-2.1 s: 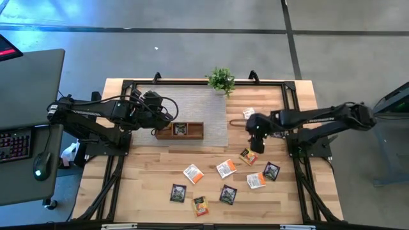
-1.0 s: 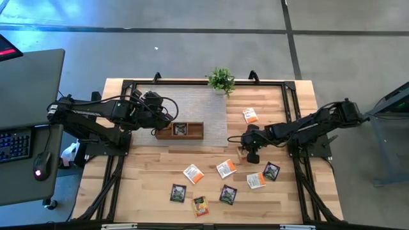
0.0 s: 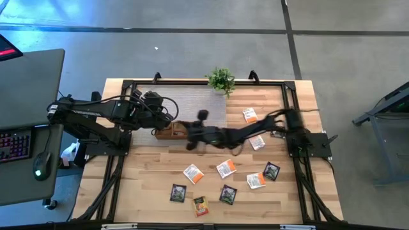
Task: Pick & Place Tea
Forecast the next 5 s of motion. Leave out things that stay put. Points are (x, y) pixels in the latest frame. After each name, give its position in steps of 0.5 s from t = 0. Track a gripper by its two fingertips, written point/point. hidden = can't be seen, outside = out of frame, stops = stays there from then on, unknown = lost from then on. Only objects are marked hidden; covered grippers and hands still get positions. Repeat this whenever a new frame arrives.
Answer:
yellow tea packet: (180, 128) (162, 134) (162, 134) (162, 134) (163, 132) (164, 130) stops
robot's left gripper: (163, 99)/(163, 99) (163, 99)/(163, 99) (163, 99)/(163, 99) (163, 99)/(163, 99) (163, 99)/(163, 99) (163, 100)/(163, 100) (162, 100)/(162, 100) (162, 100)/(162, 100) (163, 103)/(163, 103) (165, 105)/(165, 105) (166, 110)/(166, 110)
robot's right gripper: (181, 122)/(181, 122) (163, 123)/(163, 123) (166, 123)/(166, 123) (165, 124)/(165, 123) (167, 123)/(168, 118) (175, 114)/(175, 109) (223, 115)/(224, 108) (242, 145)/(242, 138) (238, 159)/(238, 151) (213, 175)/(212, 168) (202, 198)/(200, 191)

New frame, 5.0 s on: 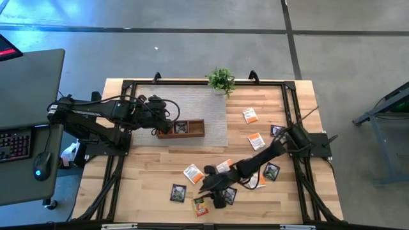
yellow tea packet: (200, 206) (200, 206) (200, 206) (200, 204) (199, 201) (199, 202) (196, 195) (189, 162) (181, 135) (172, 134) (167, 138)
robot's left gripper: (167, 110)/(167, 110) (168, 109)/(168, 109) (168, 109)/(168, 109) (167, 108)/(167, 108) (167, 108)/(167, 108) (167, 108)/(167, 108) (167, 108)/(167, 108) (167, 108)/(167, 108) (167, 107)/(167, 107) (165, 102)/(165, 102) (165, 104)/(165, 104)
robot's right gripper: (202, 198)/(200, 192) (203, 202)/(202, 196) (201, 199)/(201, 196) (200, 194)/(200, 194) (198, 194)/(197, 190) (200, 198)/(198, 189) (200, 189)/(200, 189) (193, 175)/(193, 175) (180, 125)/(180, 125) (168, 122)/(168, 122) (167, 126)/(167, 124)

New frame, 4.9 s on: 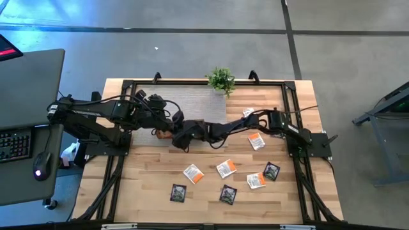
yellow tea packet: (166, 134) (172, 155) (172, 155) (172, 155) (175, 154) (178, 153) (178, 153) (177, 155) (178, 168) (179, 171) (179, 171)
white and orange tea packet: (194, 174) (194, 174) (194, 174) (194, 174) (194, 174) (194, 174) (193, 174) (194, 177) (197, 191) stops
robot's left gripper: (165, 104)/(165, 104) (165, 106)/(165, 106) (165, 107)/(165, 107) (165, 107)/(165, 107) (164, 107)/(164, 107) (164, 108)/(164, 108) (165, 113)/(165, 113) (166, 138)/(166, 138) (169, 163)/(169, 163) (169, 166)/(171, 170) (169, 166)/(172, 169)
robot's right gripper: (166, 128)/(166, 126) (167, 122)/(167, 122) (172, 160)/(169, 154) (173, 157)/(171, 149) (181, 159)/(180, 157) (178, 160)/(177, 159) (173, 157)/(173, 157) (178, 155)/(178, 155) (180, 172)/(180, 172) (181, 174)/(181, 174) (183, 176)/(183, 176)

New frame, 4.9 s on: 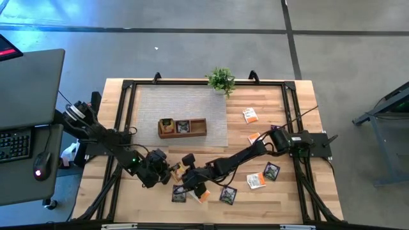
yellow tea packet: (179, 171) (179, 171) (179, 170) (170, 150) (169, 132) (168, 127) (168, 127) hidden hidden (167, 126) (167, 126)
dark tea packet: (179, 194) (179, 194) (179, 194) (179, 194) (179, 194) (179, 194) (179, 194) (177, 182) (177, 167) (178, 158) (178, 158)
white and orange tea packet: (199, 194) (199, 193) (198, 192) (197, 190) (197, 190) (197, 189) (197, 189) (196, 187) (194, 181) (192, 175) (192, 175)
robot's left gripper: (169, 166)/(172, 170) (171, 167)/(173, 170) (172, 169)/(172, 169) (164, 145)/(164, 145) (162, 125)/(162, 125) (161, 122)/(162, 123) (161, 121)/(165, 126) (167, 116)/(171, 121) (168, 124)/(172, 129) (162, 156)/(166, 160) (165, 164)/(169, 165)
robot's right gripper: (183, 176)/(183, 176) (182, 175)/(182, 175) (181, 172)/(181, 172) (176, 168)/(176, 168) (180, 171)/(180, 171) (181, 175)/(181, 175) (181, 195)/(178, 190) (179, 190)/(177, 185) (179, 159)/(180, 154) stops

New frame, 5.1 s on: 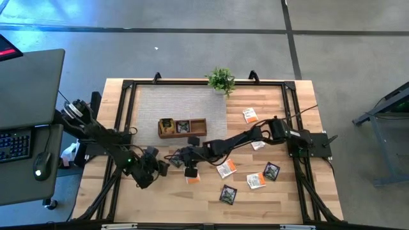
dark tea packet: (178, 158) (174, 160) (176, 164) (176, 166) (174, 154) (183, 128) (184, 127) hidden hidden hidden (181, 127)
robot's left gripper: (165, 163)/(169, 164) (171, 164)/(174, 165) (170, 164)/(173, 165) (171, 165)/(171, 165) (167, 153)/(167, 153) (182, 131)/(182, 131) (181, 125)/(181, 125) (182, 123)/(182, 123) (181, 118)/(183, 123) (183, 124)/(186, 129) (177, 134)/(180, 139)
robot's right gripper: (182, 160)/(182, 155) (179, 162)/(179, 160) (181, 172)/(181, 172) (179, 172)/(179, 172) (187, 161)/(187, 160) (211, 153)/(211, 153) (210, 159)/(210, 159) (214, 150)/(214, 149) (214, 153)/(214, 152) (221, 178)/(220, 176) (247, 156)/(250, 150)

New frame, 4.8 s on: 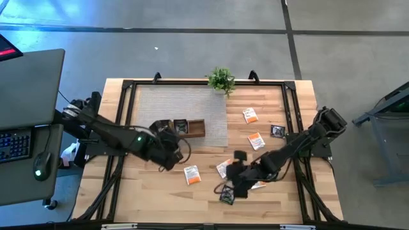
dark tea packet: (277, 131) (277, 131) (277, 131) (272, 131) (265, 130) hidden hidden hidden hidden hidden hidden
white and orange tea packet: (256, 141) hidden hidden (256, 141) (255, 146) (253, 154) stops
robot's right gripper: (227, 177)/(228, 171) (266, 135)/(271, 130) (278, 132)/(282, 128) (271, 131)/(275, 128) (257, 139)/(258, 136) (244, 146)/(246, 143) (248, 140)/(252, 137) (245, 139)/(249, 135) (251, 140)/(255, 136) (249, 138)/(254, 135) (251, 136)/(251, 136)

